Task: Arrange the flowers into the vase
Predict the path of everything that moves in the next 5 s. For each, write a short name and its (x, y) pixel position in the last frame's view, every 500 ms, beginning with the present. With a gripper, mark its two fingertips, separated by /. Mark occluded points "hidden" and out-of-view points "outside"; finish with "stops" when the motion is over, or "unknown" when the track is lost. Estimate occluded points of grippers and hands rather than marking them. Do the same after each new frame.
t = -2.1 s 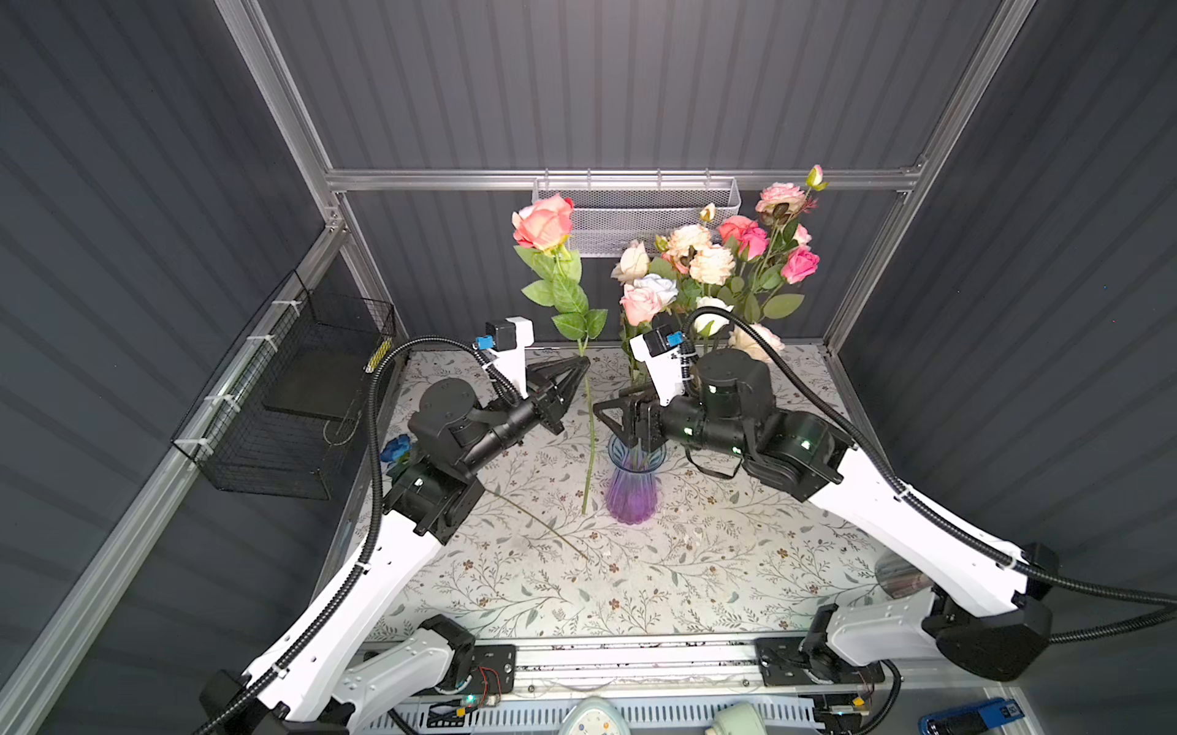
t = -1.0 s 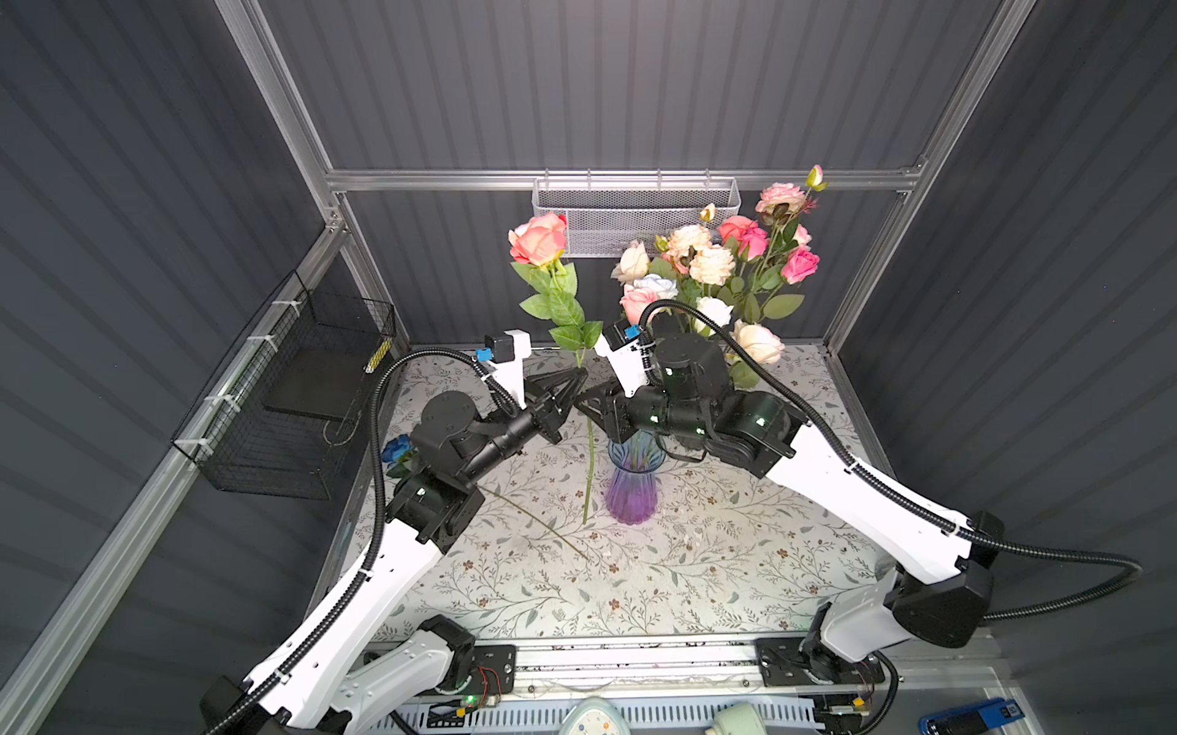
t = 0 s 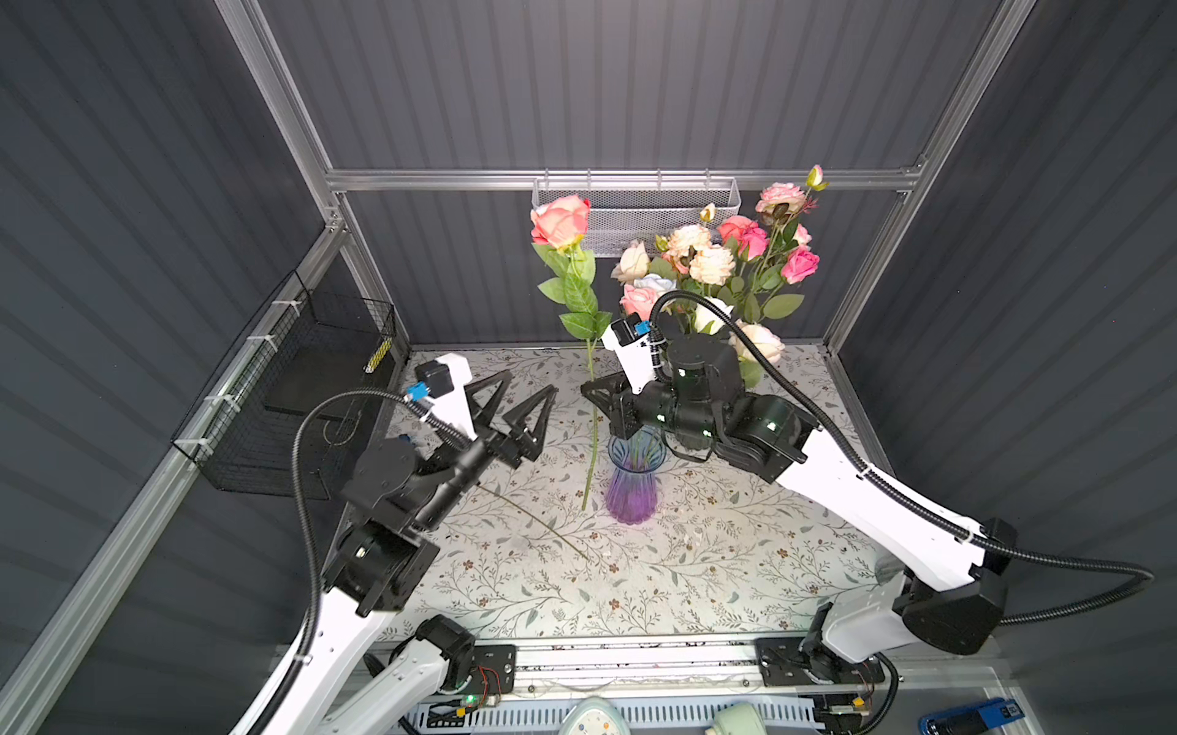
coral pink rose: (585, 333) (650, 286) (655, 315) (640, 386) (618, 384) (605, 381) stops
robot's left gripper: (513, 373)/(554, 388) (486, 422)/(533, 422) (493, 422)/(539, 421) (505, 421)/(550, 419) (505, 427)/(549, 420) (476, 456)/(518, 437) (450, 486)/(473, 464) (459, 486)/(473, 472) (464, 482)/(471, 475) (472, 472)/(474, 470) (477, 458)/(478, 457)
robot's right gripper: (582, 390)/(584, 388) (649, 339)/(651, 337) (646, 368)/(649, 366) (642, 402)/(652, 397) (653, 409)/(667, 402) (673, 417)/(689, 409) (681, 442)/(700, 432) (685, 453)/(705, 442) stops

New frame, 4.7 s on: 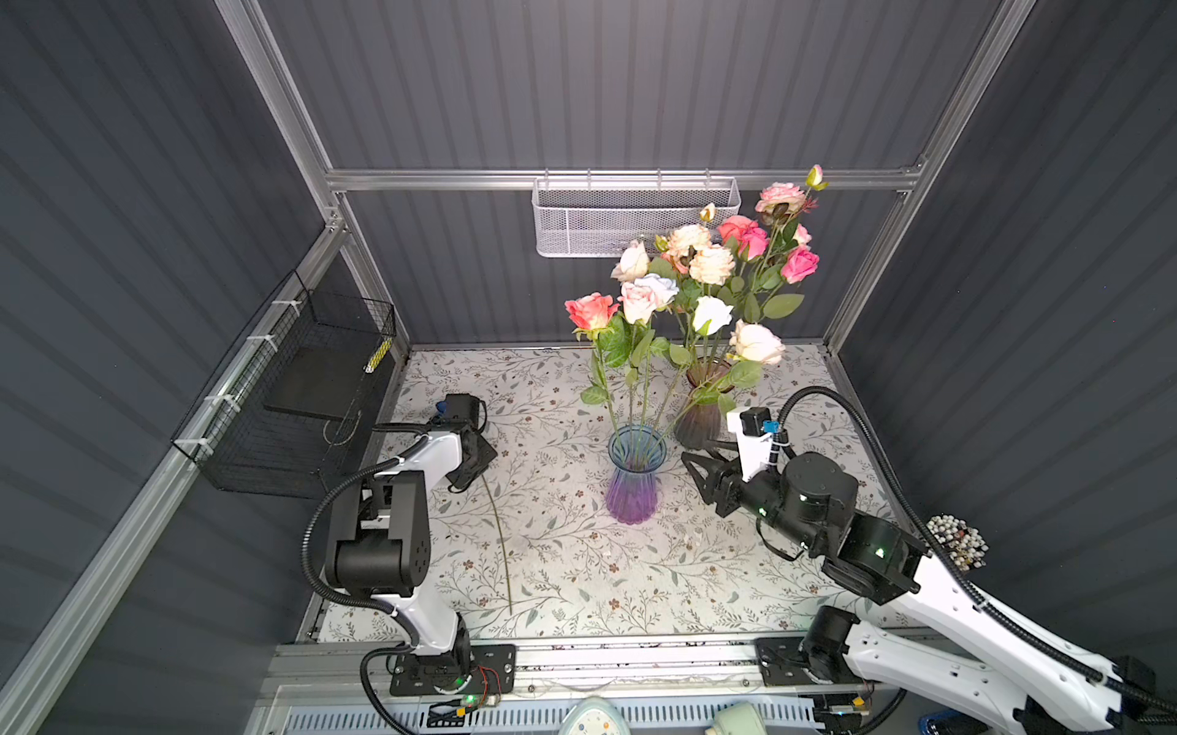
blue rose: (484, 481) (483, 480) (481, 479) (484, 478) (496, 430) (503, 382) (505, 355) (509, 349) (510, 359) (510, 358) (521, 350)
robot's left gripper: (474, 469)/(476, 468) (471, 454)/(479, 448) (471, 467)/(479, 463) (475, 464)/(477, 463) (492, 410)/(493, 409) (486, 355)/(488, 354) (513, 340)/(514, 340) (523, 357)/(524, 357) (524, 367)/(525, 367) (521, 367)/(527, 369) (468, 372)/(514, 381)
robot's right gripper: (683, 455)/(704, 443) (683, 454)/(705, 442) (681, 454)/(703, 443) (682, 454)/(705, 442) (678, 455)/(700, 443) (660, 445)/(682, 429) (573, 439)/(600, 409) (526, 432)/(541, 415) (520, 420)/(526, 414) (521, 416)/(523, 415) (531, 410)/(532, 408)

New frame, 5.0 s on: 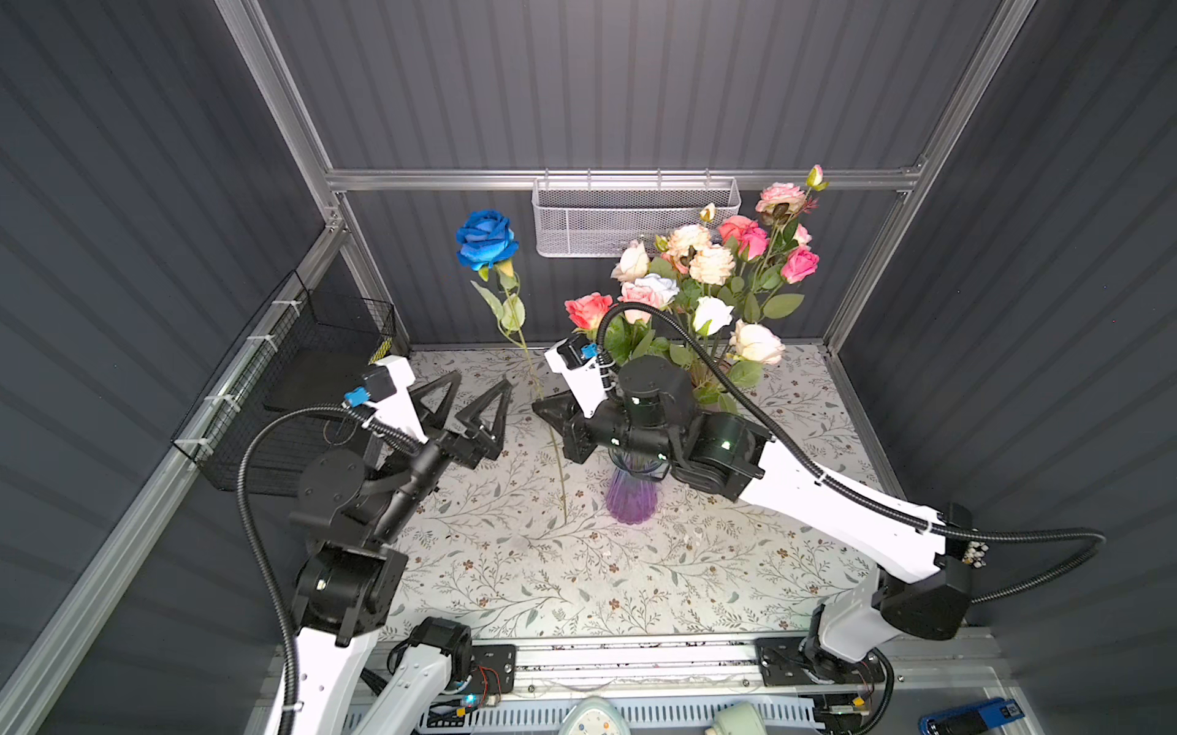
coral pink rose: (605, 380) (605, 380) (605, 380) (602, 383) (590, 390) stops
blue rose: (524, 347) (622, 248) (664, 257) (626, 371) (604, 374) (593, 374) stops
robot's left gripper: (462, 373)/(509, 382) (445, 401)/(494, 400) (454, 406)/(502, 403) (464, 409)/(510, 405) (474, 412)/(518, 407) (483, 418)/(525, 409) (501, 453)/(537, 439) (527, 458)/(557, 443) (537, 460)/(564, 444) stops
robot's right gripper: (534, 407)/(535, 406) (609, 348)/(611, 346) (652, 324)/(654, 323) (637, 392)/(649, 386) (642, 391)/(658, 382) (678, 396)/(702, 381) (732, 444)/(762, 434) (690, 493)/(717, 492) (667, 532)/(677, 534) (646, 529)/(653, 532) (642, 525)/(649, 529)

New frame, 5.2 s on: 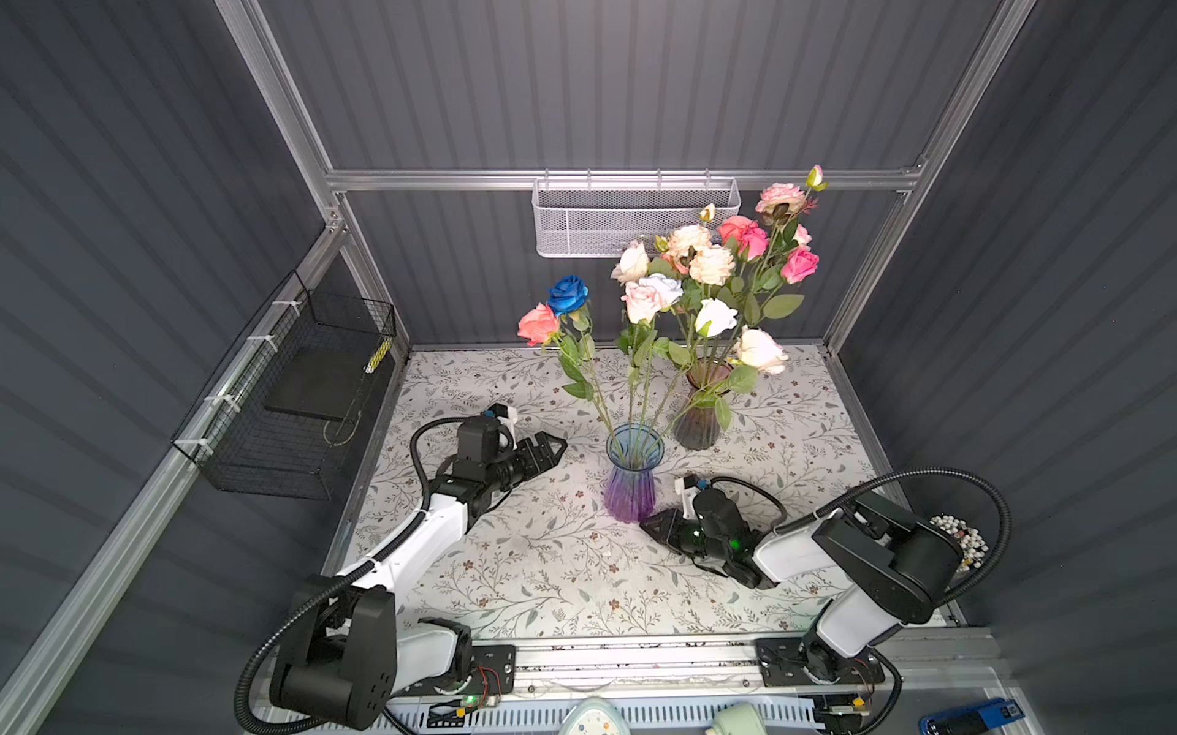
coral pink rose: (583, 388) (581, 382) (576, 377) (572, 371) (570, 364) stops
blue rose: (594, 369) (592, 364) (587, 358) (583, 353) stops
blue and purple glass vase: (633, 472) (629, 467) (625, 459) (622, 452) (618, 447) stops
robot's left gripper: (538, 459)/(566, 444) (535, 462)/(565, 446) (533, 462)/(563, 447) (530, 461)/(561, 446) (529, 461)/(561, 447) (527, 459)/(560, 445) (518, 438)/(556, 426) (481, 427)/(526, 412) (478, 440)/(524, 433) (466, 467)/(510, 468) (456, 440)/(500, 438)
robot's right gripper: (641, 524)/(647, 528) (638, 519)/(644, 523) (635, 510)/(640, 514) (632, 502)/(637, 505) (626, 496)/(632, 499) (625, 493)/(631, 497) (630, 490)/(641, 496) (675, 490)/(706, 497) (724, 430)/(774, 432) (765, 436)/(814, 439) (768, 442)/(814, 448)

